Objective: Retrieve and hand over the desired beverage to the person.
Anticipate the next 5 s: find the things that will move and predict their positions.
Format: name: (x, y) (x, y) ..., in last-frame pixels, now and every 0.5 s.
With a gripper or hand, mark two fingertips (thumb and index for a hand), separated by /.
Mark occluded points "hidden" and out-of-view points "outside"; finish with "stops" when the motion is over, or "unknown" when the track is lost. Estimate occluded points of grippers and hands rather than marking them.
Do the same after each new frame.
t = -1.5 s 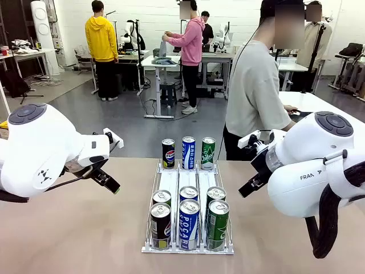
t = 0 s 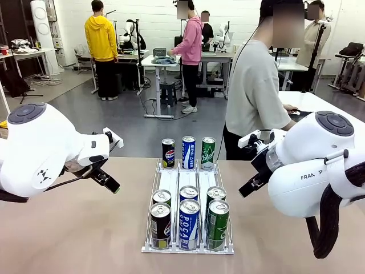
robot's left gripper: (117, 191)/(99, 178) (115, 189)/(97, 175) (105, 150)/(85, 135) (105, 119)/(82, 103) (104, 120)/(82, 104) (72, 99)/(52, 95) (9, 92)/(6, 100) outside outside stops
robot's right gripper: (261, 182)/(242, 194) (262, 176)/(243, 189) (296, 134)/(271, 148) (305, 107)/(278, 125) (307, 107)/(279, 124) (339, 101)/(316, 106) outside outside outside stops

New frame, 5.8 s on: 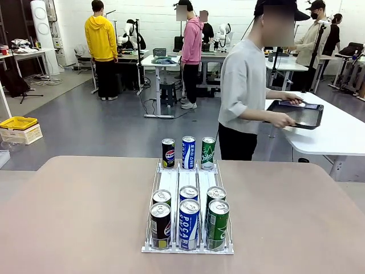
black serving tray: (294, 114) (274, 116) (236, 114) (206, 112) (196, 112) (186, 111) (181, 111) (183, 111) (186, 111) (188, 112) (190, 113)
hand on the left: (294, 121)/(293, 126) (247, 116)/(246, 122) (201, 111)/(199, 117) (169, 108)/(166, 113) (158, 108)/(155, 113) (148, 107)/(143, 112) (142, 107)/(137, 111) (144, 107)/(139, 112) (146, 107)/(141, 112) (148, 106)/(143, 111) (150, 103)/(144, 108)
hand on the right: (297, 102)/(303, 101) (295, 109)/(298, 111) (267, 111)/(268, 115) (242, 111)/(241, 115) (235, 110)/(234, 115) (227, 109)/(226, 114) (224, 108)/(222, 113) (225, 108)/(224, 113) (227, 108)/(225, 113) (229, 110)/(227, 114) (232, 112)/(230, 116)

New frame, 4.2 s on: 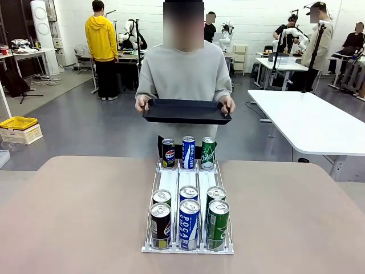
black serving tray: (186, 111) (188, 112) (190, 113) (193, 115) (193, 116) stops
black Pepsi can: (168, 153) (168, 153) (168, 153) (168, 153) (168, 153) (167, 137) (168, 108) (168, 98) (170, 112) (170, 133) (169, 154)
hand on the left: (147, 107)/(142, 112) (149, 105)/(143, 110) (151, 102)/(145, 107) (173, 126)/(157, 131) (176, 144)/(161, 146) (175, 127)/(159, 129) (176, 96)/(159, 100) (177, 85)/(159, 89) (178, 100)/(160, 104) (177, 122)/(161, 126) (177, 144)/(162, 147)
hand on the right: (228, 108)/(226, 113) (230, 110)/(228, 115) (233, 112)/(231, 117) stops

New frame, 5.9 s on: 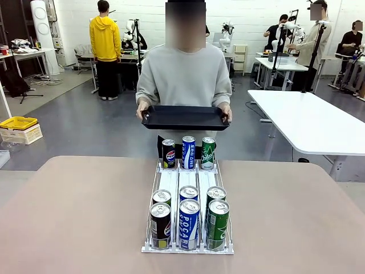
black serving tray: (185, 118) (184, 121) (185, 119) (187, 116) (191, 115) stops
hand on the right: (227, 116)/(224, 120) (226, 119)/(223, 123) (227, 117)/(224, 121) (229, 114)/(226, 118) (233, 112)/(231, 116) stops
robot's left gripper: outside (92, 154)/(66, 154) (135, 172)/(99, 173) (142, 172)/(106, 174) (141, 172)/(105, 175) (166, 192)/(129, 186) (177, 197)/(143, 192) (180, 209)/(145, 206) (172, 204)/(137, 203) (172, 211)/(138, 211) (172, 211)/(139, 212)

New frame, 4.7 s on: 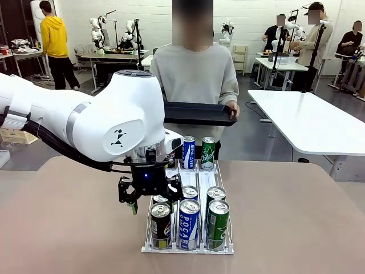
black serving tray: (193, 114) (193, 114) (193, 114) (192, 114) (192, 115) (192, 115) (192, 114) (191, 114) (192, 114) (192, 110) (184, 124)
black Pepsi can: (161, 226) (161, 226) (161, 226) (161, 226) (161, 226) (160, 225) (157, 206) (153, 187) (156, 134) (158, 123) (161, 125)
black Pepsi can: (162, 211) (162, 211) (162, 211) (162, 211) (162, 211) (162, 211) (161, 219) (161, 226) stops
hand on the left: outside outside outside outside outside outside outside outside (153, 103)/(149, 109) (149, 97)/(145, 103) (136, 107)/(134, 119)
hand on the right: (235, 111)/(233, 116) (235, 112)/(232, 116) (234, 112)/(232, 116) (234, 112)/(232, 116) (234, 112)/(232, 116) (234, 112)/(232, 116) (233, 111)/(231, 116) (233, 110)/(231, 115) (233, 108)/(232, 115) (237, 103)/(235, 111) (240, 112)/(237, 128)
robot's left gripper: (172, 211)/(138, 212) (173, 210)/(140, 212) (175, 212)/(142, 213) (175, 212)/(143, 213) (162, 217)/(158, 217) (161, 217)/(160, 217) (170, 217)/(150, 215) (167, 180)/(144, 175) (169, 122)/(146, 120) (170, 113)/(148, 113) (173, 113)/(151, 113)

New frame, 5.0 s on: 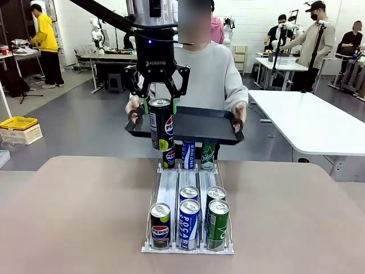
black serving tray: (184, 124) (185, 132) (185, 134) stops
black Pepsi can: (161, 125) (161, 125) (160, 123) (160, 120) (159, 116) (156, 111) (159, 118) (161, 123) stops
hand on the left: (136, 107)/(134, 119) (136, 114)/(133, 128) (135, 116)/(132, 131) (134, 118)/(131, 133) (133, 118)/(130, 133) (134, 118)/(131, 132) stops
hand on the right: (240, 112)/(237, 128) (241, 117)/(239, 134) (241, 119)/(239, 135) stops
robot's left gripper: (173, 113)/(151, 113) (172, 113)/(150, 113) (172, 113)/(150, 113) (173, 113)/(150, 113) (169, 102)/(149, 102) (164, 103)/(147, 102) (166, 110)/(150, 110) (169, 113)/(153, 113) (172, 111)/(150, 112) (174, 110)/(148, 111) (174, 110)/(148, 110)

